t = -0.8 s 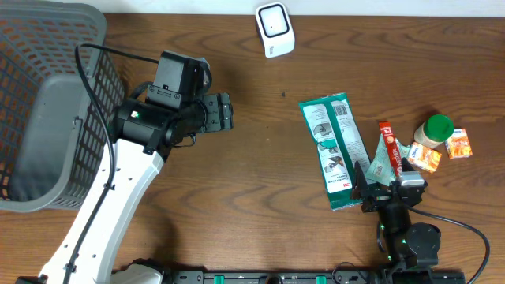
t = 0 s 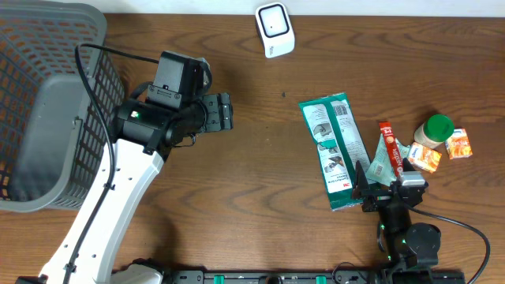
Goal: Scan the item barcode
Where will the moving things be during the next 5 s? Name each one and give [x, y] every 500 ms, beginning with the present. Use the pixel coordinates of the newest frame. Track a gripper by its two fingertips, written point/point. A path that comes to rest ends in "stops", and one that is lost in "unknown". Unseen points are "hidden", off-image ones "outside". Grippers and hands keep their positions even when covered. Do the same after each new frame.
robot's left gripper: [197, 111]/[231, 109] [197, 111]/[231, 109] [181, 108]/[219, 107] [103, 157]/[148, 157] [80, 207]/[124, 199] [65, 203]/[112, 202] [75, 161]/[121, 166] [114, 147]/[150, 149] [136, 159]/[167, 156] [135, 160]/[169, 159] [133, 160]/[169, 160]

